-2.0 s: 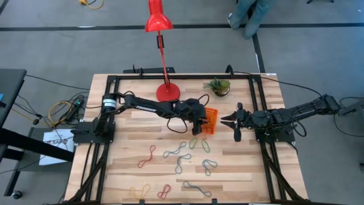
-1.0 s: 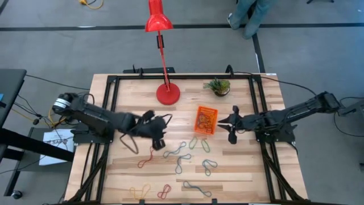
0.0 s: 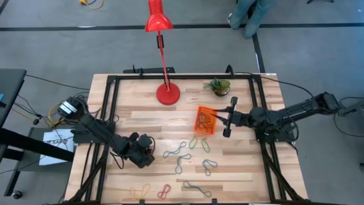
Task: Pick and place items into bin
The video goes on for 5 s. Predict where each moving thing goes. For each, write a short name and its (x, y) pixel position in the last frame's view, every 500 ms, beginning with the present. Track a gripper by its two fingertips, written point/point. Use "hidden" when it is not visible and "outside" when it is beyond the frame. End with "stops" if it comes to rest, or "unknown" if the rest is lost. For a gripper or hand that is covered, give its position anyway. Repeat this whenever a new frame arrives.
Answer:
red rubber band: (147, 157) (163, 143) (179, 128) (193, 117) (197, 117) (202, 118) (205, 119) stops
robot's left gripper: (150, 146)/(152, 149) (151, 145)/(151, 146) (167, 133)/(167, 133) (193, 111)/(193, 111) (203, 109)/(203, 109) (201, 110)/(201, 112) (200, 109)/(201, 113) (180, 104)/(181, 108) (165, 111)/(167, 116) (164, 115)/(166, 120) (163, 115)/(165, 120)
robot's right gripper: (211, 114)/(212, 111) (211, 106)/(212, 103) (211, 106)/(212, 103) (211, 106)/(212, 103) (211, 106)/(212, 103) (211, 106)/(212, 103) (211, 107)/(212, 104) (211, 120)/(211, 117) (210, 143)/(210, 140) (208, 154)/(208, 151) (205, 154)/(206, 151)

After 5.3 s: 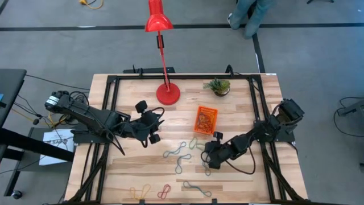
green rubber band: (202, 147) (202, 146) (210, 131) (204, 118) (205, 118) (206, 118) (206, 118) (206, 118) hidden hidden hidden
robot's right gripper: (206, 150)/(207, 148) (205, 150)/(205, 150) (208, 129)/(208, 129) (209, 119)/(209, 118) (208, 123)/(209, 120) (203, 139)/(201, 135) (193, 153)/(191, 149) (193, 150)/(191, 146) (191, 138)/(191, 138) (211, 110)/(211, 110) (206, 121)/(206, 121)

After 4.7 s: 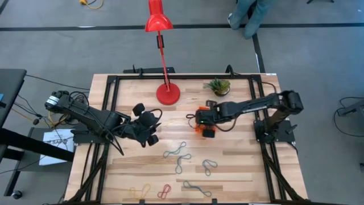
yellow rubber band: (140, 192) (140, 192) (140, 192) (140, 192) hidden hidden hidden hidden (164, 159) (167, 154) (168, 154)
robot's left gripper: (159, 119)/(161, 123) (158, 119)/(160, 123) (158, 123)/(160, 127) (156, 150)/(157, 155) (148, 182)/(148, 187) (146, 182)/(147, 187) (146, 183)/(146, 183) (156, 168)/(156, 168) (164, 154)/(164, 155) (167, 147)/(167, 147) (167, 147)/(167, 147)
robot's right gripper: (204, 119)/(204, 119) (206, 123)/(206, 121) (202, 129)/(202, 126) (203, 144)/(202, 141) (196, 153)/(195, 149) (191, 155)/(190, 151) (190, 155)/(189, 151) (181, 159)/(180, 155) (167, 161)/(166, 157) (163, 159)/(162, 155) (165, 153)/(165, 152)

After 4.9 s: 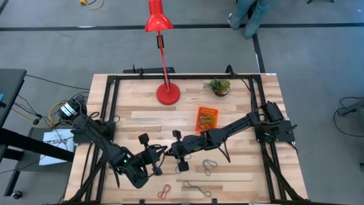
yellow rubber band: (167, 154) (169, 153) hidden hidden (205, 120) stops
robot's right gripper: (165, 155)/(165, 155) (168, 152)/(168, 152) (194, 120)/(194, 120) (208, 115)/(208, 115) (205, 122)/(206, 119) (212, 158)/(211, 154) (206, 161)/(206, 157) (208, 163)/(208, 159) (205, 163)/(205, 159) (203, 152)/(203, 152) (212, 115)/(212, 115)

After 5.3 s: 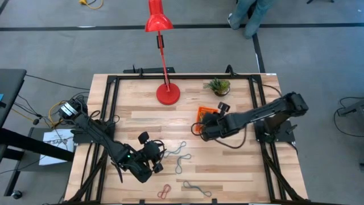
blue rubber band: (175, 150) (175, 150) (175, 150) (175, 150) (175, 150) (181, 146) (195, 127) (202, 117) (203, 118) (204, 118) hidden
robot's left gripper: (164, 144)/(166, 148) (164, 144)/(166, 148) (165, 149)/(167, 153) (170, 149)/(171, 153) (171, 151)/(172, 155) (180, 149)/(180, 149) (199, 118)/(199, 118) (203, 115)/(203, 115) (212, 113)/(212, 113) (209, 116)/(209, 116) (208, 117)/(208, 119)
robot's right gripper: (210, 116)/(210, 116) (209, 118)/(210, 116) (198, 143)/(198, 140) (195, 177)/(194, 173) (197, 181)/(196, 177) (202, 174)/(201, 171) (220, 149)/(219, 146) (218, 140)/(217, 136) (217, 136)/(217, 133) stops

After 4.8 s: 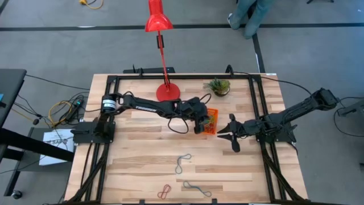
red rubber band: (164, 191) (164, 191) (164, 191) (164, 191) (164, 191) (164, 191) (164, 191) (164, 191) (166, 192) (169, 184) (177, 167)
robot's left gripper: (208, 118)/(208, 118) (208, 123)/(209, 126) (207, 141)/(206, 145) (168, 154)/(169, 158) (162, 176)/(163, 179) (166, 182)/(166, 185) (165, 183)/(165, 187) (165, 186)/(165, 189) (167, 188)/(167, 190) (172, 177)/(172, 177) (175, 164)/(175, 164)
robot's right gripper: (217, 136)/(217, 133) (217, 136)/(217, 133) (217, 135)/(217, 132) (217, 135)/(217, 132) (216, 133)/(216, 130) (215, 127)/(216, 125) (215, 127)/(216, 125) (215, 127)/(216, 125) (215, 127)/(216, 125) (215, 127)/(216, 124) (215, 131)/(215, 128)

